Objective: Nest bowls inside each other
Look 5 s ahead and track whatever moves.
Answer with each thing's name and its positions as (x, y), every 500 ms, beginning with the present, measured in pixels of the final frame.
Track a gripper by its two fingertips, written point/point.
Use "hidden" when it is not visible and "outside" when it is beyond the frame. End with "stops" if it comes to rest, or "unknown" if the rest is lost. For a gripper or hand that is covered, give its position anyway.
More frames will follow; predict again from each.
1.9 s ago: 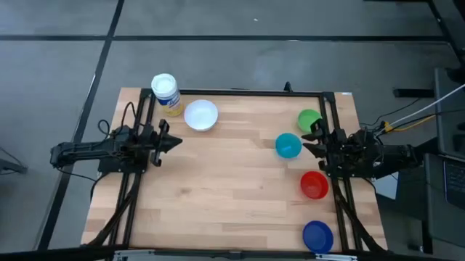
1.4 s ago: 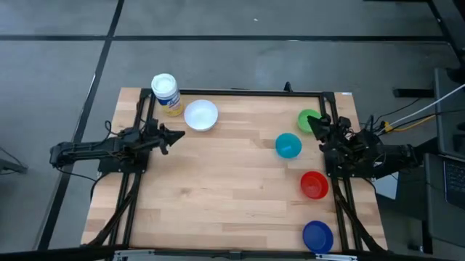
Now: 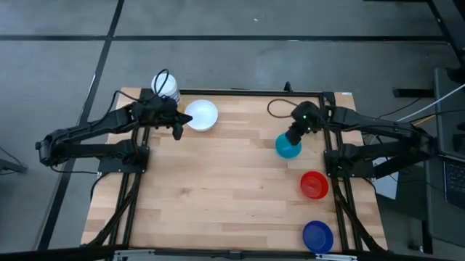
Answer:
teal bowl: (288, 146) (288, 146) (288, 146) (288, 146) (288, 146) (288, 146) (288, 146) (288, 146) (286, 145) (272, 140) (238, 125)
robot's left gripper: (193, 118)/(193, 119) (197, 121)/(197, 121) (199, 124)/(200, 124) (200, 125)/(200, 126) (200, 125)/(201, 126) (200, 126)/(201, 127) (200, 125)/(201, 127) (200, 126)/(201, 127) (200, 126)/(201, 127) (200, 125)/(200, 126) (202, 119)/(202, 119)
robot's right gripper: (289, 128)/(293, 125) (278, 134)/(281, 132) (272, 138)/(275, 136) (270, 148)/(274, 146) (276, 154)/(280, 152) (270, 154)/(275, 152) (275, 148)/(280, 146) (276, 149)/(281, 147) (270, 150)/(275, 148) (265, 146)/(265, 146) (229, 128)/(229, 128)

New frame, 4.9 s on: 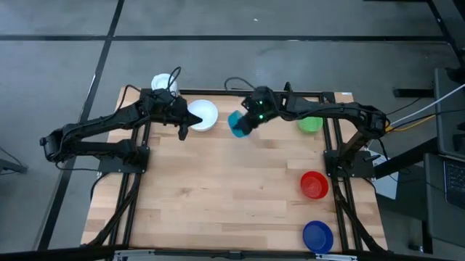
teal bowl: (240, 124) (229, 127) (218, 131) (212, 134) (212, 136) (212, 138) (212, 134) (213, 133) (211, 134) (210, 132) (210, 123)
robot's left gripper: (203, 120)/(203, 121) (198, 116)/(198, 116) (200, 122)/(200, 122) (206, 120)/(205, 120) (211, 111)/(203, 116) (210, 118)/(200, 124) (204, 112)/(194, 118) (206, 115)/(196, 121) (203, 127)/(194, 132) (196, 134)/(196, 134) (212, 130)/(212, 130)
robot's right gripper: (233, 128)/(233, 128) (228, 143)/(228, 143) (221, 139)/(221, 139) (221, 139)/(220, 139) (221, 139)/(221, 139) (223, 139)/(223, 139) (222, 140)/(222, 140) (223, 137)/(222, 137) (223, 136)/(222, 136) (223, 129)/(216, 127) (229, 98)/(223, 96)

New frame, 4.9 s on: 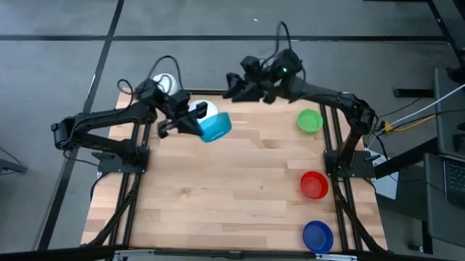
teal bowl: (214, 127) (195, 110) (194, 109) (197, 112) (201, 115) stops
robot's left gripper: (204, 134)/(204, 134) (201, 118)/(201, 118) (205, 121)/(205, 121) (205, 118)/(205, 118) (206, 119)/(207, 122) (219, 90)/(222, 95) (209, 57)/(211, 63) (190, 41)/(197, 46) (174, 29)/(182, 32) (176, 31)/(184, 34) (173, 79)/(177, 80)
robot's right gripper: (231, 102)/(223, 99) (226, 99)/(224, 96) (224, 105)/(222, 103) (222, 108)/(220, 106) (221, 107)/(219, 104) (221, 103)/(218, 100) (229, 95)/(225, 89) (263, 40)/(268, 36) (301, 28)/(309, 26) (305, 31)/(312, 30) (314, 84)/(319, 84)

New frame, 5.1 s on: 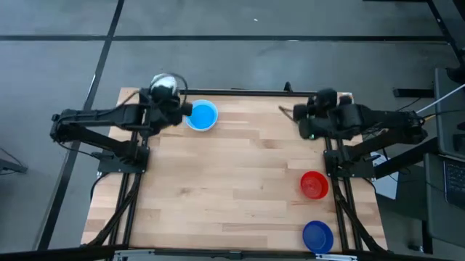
robot's left gripper: (175, 87)/(178, 88) (199, 119)/(202, 121) (228, 120)/(231, 123) (231, 125)/(233, 129) (220, 130)/(222, 134) (220, 131)/(222, 135) (220, 132)/(222, 137) (220, 134)/(221, 138) (220, 133)/(221, 137) (220, 129)/(221, 133) (220, 128)/(222, 132)
robot's right gripper: (309, 96)/(314, 95) (297, 125)/(302, 123) (286, 124)/(287, 122) (269, 140)/(270, 137) (279, 183)/(282, 181) (301, 200)/(305, 198) (302, 198)/(308, 196) (299, 196)/(305, 195) (301, 195)/(307, 193) (295, 192)/(301, 191) (305, 185)/(311, 183)

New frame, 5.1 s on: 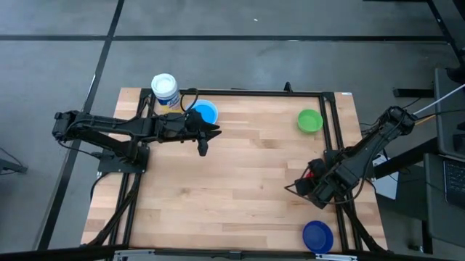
red bowl: (314, 185) (314, 185) (314, 185) (295, 158) (276, 132) (268, 79) (256, 55) (231, 94) (219, 129) (218, 152) (217, 156)
robot's left gripper: (220, 128)/(222, 132) (219, 130)/(221, 134) (219, 128)/(221, 132) (219, 125)/(220, 128) (221, 113)/(221, 113) (201, 55)/(201, 55) (201, 40)/(201, 40) (200, 59)/(200, 59) (203, 100)/(203, 100) (193, 122)/(193, 122) (188, 133)/(188, 133)
robot's right gripper: (307, 185)/(314, 184) (304, 188)/(310, 187) (304, 187)/(310, 187) (301, 183)/(301, 183) (268, 139)/(268, 139) (272, 59)/(272, 59) (247, 59)/(247, 59) (225, 113)/(225, 113) (222, 141)/(222, 141) (231, 161)/(231, 161) (234, 159)/(234, 159)

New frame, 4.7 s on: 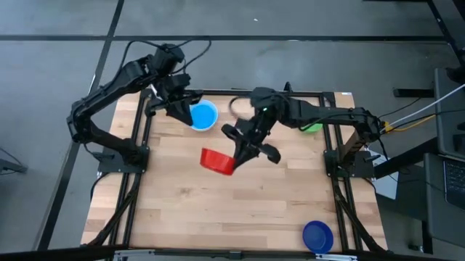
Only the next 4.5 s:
red bowl: (218, 161) (217, 153) (215, 148) (215, 147) (214, 148) (213, 151) (211, 143) (206, 128) (201, 113) (201, 114)
robot's left gripper: (191, 125)/(191, 125) (191, 132)/(190, 132) (203, 129)/(193, 130) (201, 140)/(194, 140) (195, 143)/(195, 143) (186, 156)/(185, 156) (205, 132)/(205, 132) (199, 112)/(199, 112) (202, 123)/(202, 123) (204, 123)/(204, 123)
robot's right gripper: (232, 167)/(232, 167) (234, 160)/(234, 159) (234, 159)/(233, 158) (232, 154)/(231, 154) (236, 157)/(231, 155) (238, 151)/(228, 145) (241, 123)/(242, 117) (248, 114)/(250, 110) (246, 114)/(248, 109) (245, 114)/(246, 110)

